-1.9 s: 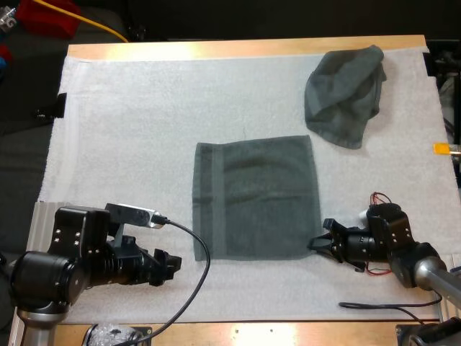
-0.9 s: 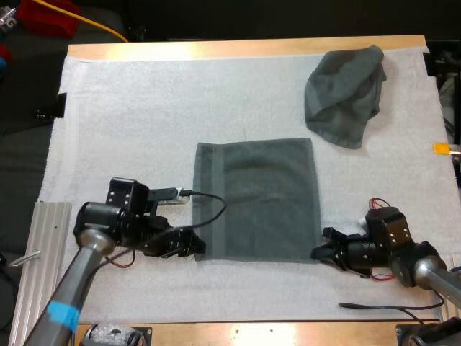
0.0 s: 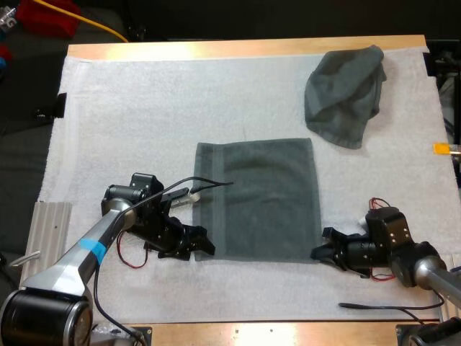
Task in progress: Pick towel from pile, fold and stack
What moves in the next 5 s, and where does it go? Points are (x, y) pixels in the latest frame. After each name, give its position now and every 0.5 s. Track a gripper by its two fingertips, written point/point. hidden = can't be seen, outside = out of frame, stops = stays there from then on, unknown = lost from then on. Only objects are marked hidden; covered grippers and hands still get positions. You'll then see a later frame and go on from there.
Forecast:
dark grey towel: (257, 201) (257, 201) (257, 201) (257, 201) (258, 202) (259, 214) (260, 220) (260, 213) (259, 206) (259, 200) (259, 196)
robot's left gripper: (194, 256)/(218, 246) (206, 258)/(229, 248) (213, 255)/(230, 248) (211, 255)/(212, 255) (210, 247)/(211, 247) (211, 262)/(212, 262) (209, 284)/(209, 284) (221, 242)/(222, 242) (217, 210)/(218, 210) (217, 192)/(218, 192) (213, 182)/(213, 182)
robot's right gripper: (318, 253)/(319, 253) (318, 253)/(319, 253) (318, 253)/(319, 253) (318, 253)/(319, 253) (319, 243)/(320, 244) (318, 260)/(319, 260) (327, 274)/(328, 274) (316, 229)/(317, 229) (304, 197)/(305, 197) (297, 178)/(297, 178) (311, 166)/(312, 167)

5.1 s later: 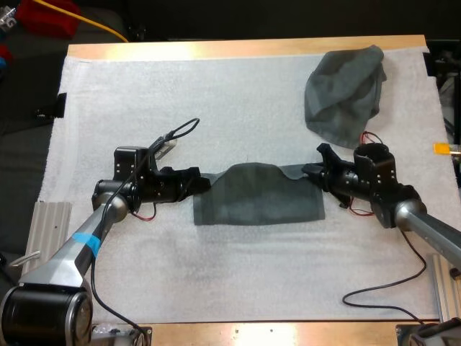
robot's left gripper: (212, 182)/(212, 182) (209, 187)/(217, 178) (207, 173)/(221, 160) (193, 177)/(210, 171) (172, 211)/(196, 208) (170, 212)/(195, 210) (170, 213)/(195, 211) (170, 215)/(195, 212) (170, 216)/(195, 212) (170, 216)/(195, 212) (175, 218)/(198, 215)
robot's right gripper: (311, 166)/(312, 167) (308, 167)/(310, 169) (293, 160)/(312, 167) (308, 174)/(335, 174) (322, 198)/(353, 196) (336, 194)/(370, 192) (345, 187)/(372, 188) (330, 172)/(350, 172) (308, 185)/(330, 182) (287, 194)/(310, 189) (288, 201)/(300, 199)

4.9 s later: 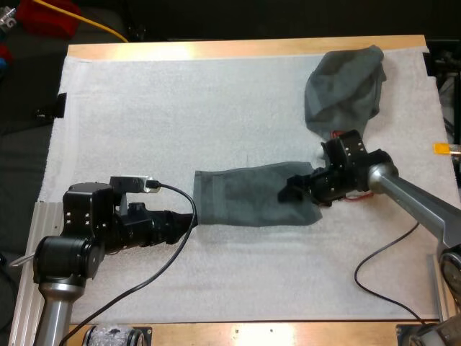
dark grey towel: (258, 195) (265, 197) (313, 200) (308, 198) (301, 198) (294, 199) (291, 199) stops
robot's left gripper: (173, 217)/(197, 214) (180, 222)/(201, 220) (194, 236)/(215, 237) (195, 237)/(216, 238) (195, 237)/(216, 238) (194, 238)/(216, 239) (194, 238)/(216, 240) (194, 238)/(216, 240) (194, 238)/(216, 240) (194, 237)/(216, 239) (197, 224)/(218, 228)
robot's right gripper: (283, 199)/(302, 195) (309, 202)/(310, 202) (358, 204)/(360, 203) (349, 193)/(351, 192) (303, 199)/(304, 199) (287, 206)/(288, 205) (270, 202)/(295, 197) (254, 199)/(280, 191) (241, 210)/(266, 203) (253, 198)/(281, 187) (278, 201)/(308, 186)

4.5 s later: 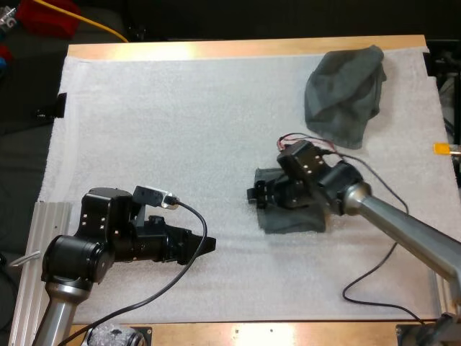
dark grey towel: (290, 200) (290, 200) (290, 200) (290, 200) (290, 200) (290, 200) (290, 200) (292, 200) (297, 201) (299, 199) (269, 183)
robot's left gripper: (194, 237)/(216, 239) (197, 224)/(218, 228) (201, 211)/(223, 210) (225, 208)/(246, 203) (246, 205)/(266, 195) (259, 199)/(279, 184) (264, 210)/(287, 197) (276, 213)/(300, 200) (287, 219)/(309, 206) (296, 212)/(298, 211) (266, 190)/(268, 189)
robot's right gripper: (253, 198)/(281, 187) (278, 201)/(308, 186) (289, 202)/(320, 186) (294, 207)/(325, 190) (294, 207)/(325, 191) (296, 210)/(327, 193) (296, 211)/(327, 193) (296, 212)/(327, 194) (296, 212)/(327, 194) (300, 211)/(331, 192) (300, 211)/(331, 192)

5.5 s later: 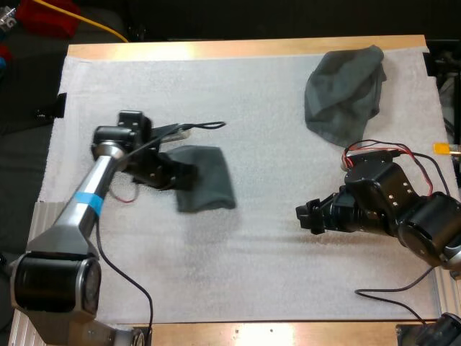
dark grey towel: (202, 179) (145, 185) (130, 186) (125, 187) stops
robot's left gripper: (191, 183)/(192, 182) (131, 186)/(133, 185) (114, 184)/(119, 184) (87, 179)/(118, 178) (96, 167)/(128, 163) (119, 161)/(149, 156) (111, 164)/(143, 160) (101, 175)/(135, 172) (98, 197)/(135, 197) (82, 237)/(123, 242) (79, 288)/(122, 298)
robot's right gripper: (300, 211)/(331, 192) (298, 213)/(328, 194) (298, 213)/(328, 194) (298, 213)/(328, 194) (298, 213)/(328, 194) (306, 206)/(338, 186) (362, 173)/(399, 161) (406, 171)/(449, 165) (426, 190)/outside (433, 241)/outside (447, 268)/outside

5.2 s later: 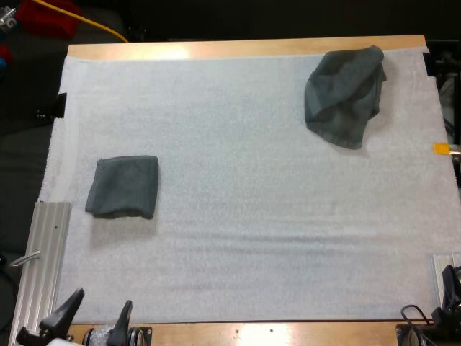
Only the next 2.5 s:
robot's left gripper: (83, 297)/(126, 308) (98, 285)/(137, 293) (112, 258)/(148, 265) stops
robot's right gripper: (449, 274)/outside (436, 261)/outside (416, 252)/(460, 248) stops

